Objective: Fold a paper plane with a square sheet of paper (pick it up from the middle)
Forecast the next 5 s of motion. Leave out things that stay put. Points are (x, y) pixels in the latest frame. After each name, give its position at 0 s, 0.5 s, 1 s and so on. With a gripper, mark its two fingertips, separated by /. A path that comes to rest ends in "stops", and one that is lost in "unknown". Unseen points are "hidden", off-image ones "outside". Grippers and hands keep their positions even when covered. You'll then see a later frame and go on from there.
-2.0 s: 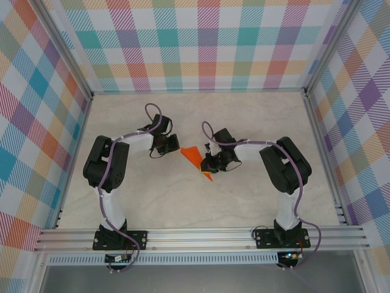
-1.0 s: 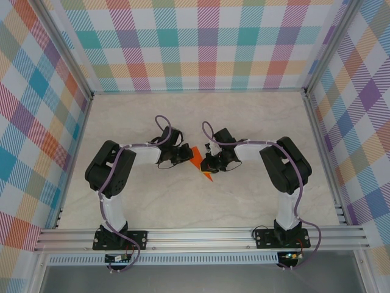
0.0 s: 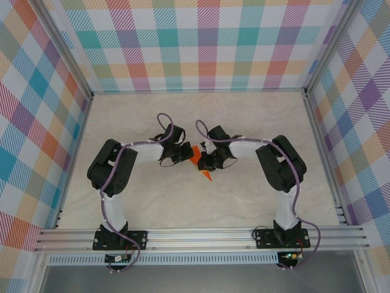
orange paper plane: (197, 159) (197, 159) (196, 158) (196, 157) (196, 157) (196, 157) (197, 156) (202, 150) (210, 156) (208, 161) (207, 163)
robot's left gripper: (191, 155)/(191, 155) (191, 155)/(191, 155) (190, 154)/(191, 154) (186, 151)/(196, 148) (194, 154)/(206, 152) (190, 158)/(199, 157) (192, 158)/(192, 158) (193, 145)/(193, 145) (202, 152)/(202, 152) (202, 159)/(202, 159) (200, 161)/(200, 161)
robot's right gripper: (199, 170)/(199, 170) (209, 178)/(209, 178) (215, 180)/(217, 180) (222, 166)/(241, 167) (228, 166)/(248, 169) (231, 168)/(251, 170) (231, 170)/(252, 172) (231, 165)/(252, 169) (223, 160)/(236, 165) (212, 156)/(220, 160) (203, 155)/(212, 160)

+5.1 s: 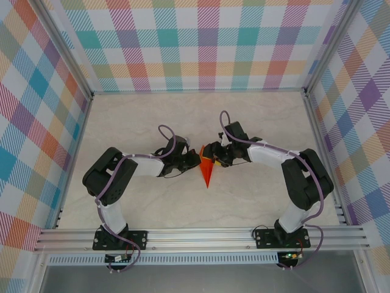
robot's right gripper: (203, 156)/(212, 161) (207, 160)/(217, 165) (207, 163)/(217, 168) (205, 161)/(215, 164) (205, 168)/(216, 170) (203, 167)/(216, 169) (203, 168)/(214, 170) (200, 171)/(211, 174) (201, 175)/(209, 176) (202, 172)/(209, 173) (204, 173)/(209, 173)

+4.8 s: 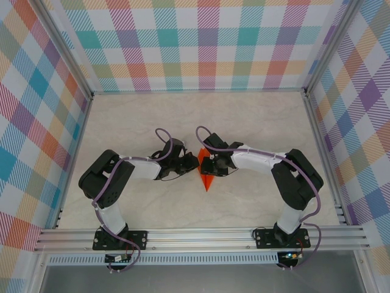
orange paper plane: (206, 167) (207, 167) (208, 166) (208, 165) (207, 162) (203, 145) (200, 137) stops
robot's left gripper: (198, 164)/(199, 164) (197, 164)/(199, 163) (179, 162)/(185, 158) (158, 168)/(171, 160) (153, 171)/(170, 161) (143, 176)/(162, 165) (142, 175)/(162, 165) (143, 176)/(162, 166) (144, 169)/(164, 160) (126, 149)/(147, 141) (109, 156)/(131, 150)
robot's right gripper: (204, 172)/(210, 173) (205, 174)/(210, 174) (207, 172)/(209, 173) (207, 173)/(209, 173) (208, 173)/(208, 173) (201, 146)/(202, 146) (201, 143)/(202, 143) (200, 145)/(202, 145) (197, 138)/(209, 138) (229, 122)/(252, 124) (271, 142)/(293, 149)

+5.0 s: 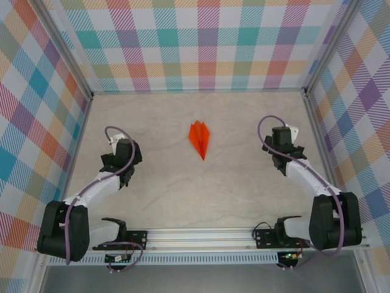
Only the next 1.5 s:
robot's left gripper: (109, 155)/(131, 149) (116, 150)/(137, 147) (122, 150)/(142, 148) (124, 145)/(144, 143)
robot's right gripper: (271, 141)/(293, 148) (262, 142)/(283, 145) (261, 140)/(281, 142) (259, 140)/(280, 141)

